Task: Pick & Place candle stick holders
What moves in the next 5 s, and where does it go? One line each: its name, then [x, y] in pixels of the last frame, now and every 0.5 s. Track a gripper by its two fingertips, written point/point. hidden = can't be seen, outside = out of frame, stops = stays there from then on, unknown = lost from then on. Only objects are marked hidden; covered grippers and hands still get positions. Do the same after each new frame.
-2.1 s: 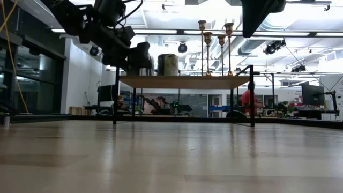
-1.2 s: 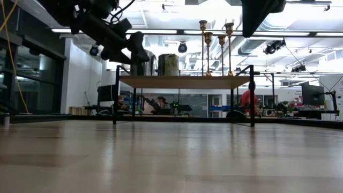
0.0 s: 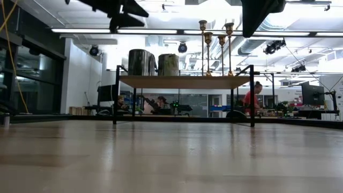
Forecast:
robot's left gripper: [144, 25]/[148, 17] [162, 34]/[163, 34] [170, 55]/[170, 55] [171, 56]/[171, 56] [170, 65]/[170, 65] [172, 62]/[172, 62] [176, 25]/[176, 25] [161, 6]/[162, 4] [150, 18]/[153, 4] [149, 19]/[151, 6] [146, 21]/[148, 8]
robot's right gripper: [247, 38]/[247, 38] [255, 38]/[255, 38] [261, 15]/[261, 15] [258, 20]/[258, 20] [259, 22]/[259, 22] [260, 22]/[260, 22] [297, 23]/[297, 23] [333, 25]/[334, 34] outside outside outside

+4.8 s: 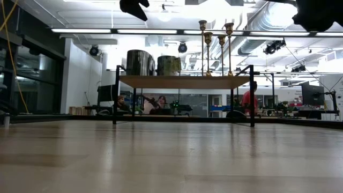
paint can with printed label: hidden hidden hidden hidden hidden hidden hidden [318, 68] [283, 30] [262, 4] [251, 1]
robot's left gripper: [147, 21]/[149, 7] [144, 23]/[145, 10] [143, 23]/[143, 11] [142, 24]/[143, 11] [142, 24]/[143, 12] [142, 24]/[143, 12] [142, 24]/[143, 12] [144, 23]/[146, 10] [144, 23]/[147, 9] [155, 12]/outside [171, 15]/outside
robot's right gripper: outside outside outside outside outside outside outside [310, 62]/[337, 82] [277, 13]/[288, 44] outside/[267, 10] outside/[254, 3]

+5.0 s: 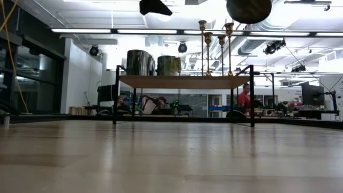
paint can with printed label: [251, 1] [239, 2] [232, 4] [225, 2] [225, 2] [225, 3] [218, 3] [210, 2] [204, 2] stops
robot's left gripper: [171, 15]/outside [192, 12]/outside [216, 3]/outside [222, 7]/outside outside [225, 0]/outside [217, 4]/outside [210, 6]/outside [207, 9]/outside [210, 9]/outside [210, 9]/outside
robot's right gripper: outside/[254, 3] outside/[241, 6] outside/[234, 7] outside/[226, 4] outside/[223, 3] outside/[224, 7] outside/[222, 10] outside/[215, 11] outside/[210, 11] stops

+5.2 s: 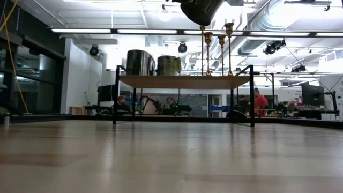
paint can with printed label: [203, 3] [204, 2] [203, 16] [195, 20] [192, 25] [181, 33] [173, 41] [172, 48] [171, 56] [171, 61] [171, 62]
robot's left gripper: [210, 10]/outside [209, 10]/outside [204, 24]/[215, 16] [192, 24]/[208, 21] [187, 26]/[204, 23] [180, 31]/[197, 29] [163, 41]/[181, 34] [165, 53]/[183, 47] [162, 59]/[181, 56] [162, 62]/[181, 59] [161, 65]/[180, 62]
robot's right gripper: outside/[210, 11] outside/[210, 9] outside/[215, 1] outside outside outside/[277, 7] outside/[277, 11] outside/[277, 11] stops

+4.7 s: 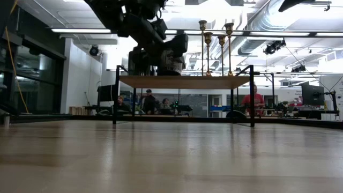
robot's left gripper: [163, 65]/[182, 62] [161, 66]/[180, 63] [161, 67]/[181, 63] [165, 62]/[185, 60] [161, 58]/[182, 56] [161, 46]/[182, 44] [174, 11]/[192, 2] [154, 4]/outside [119, 14]/outside [97, 30]/[101, 10] [89, 45]/[93, 25]
robot's right gripper: outside/[279, 12] outside/[280, 12] outside/[280, 11] outside/[281, 12] outside/[282, 12] outside/[282, 11] outside/[282, 11] outside/[271, 9] outside/[268, 16] outside/[247, 12] outside/[255, 29]

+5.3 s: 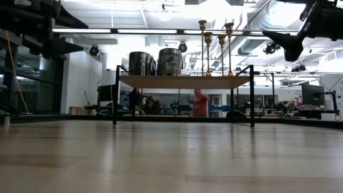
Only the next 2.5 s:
robot's left gripper: [84, 49]/[88, 29] [91, 62]/[93, 40] [92, 68]/[94, 48] stops
robot's right gripper: [274, 0]/[262, 31] [276, 6]/[264, 37] [273, 16]/[263, 45] [271, 25]/[263, 50] stops

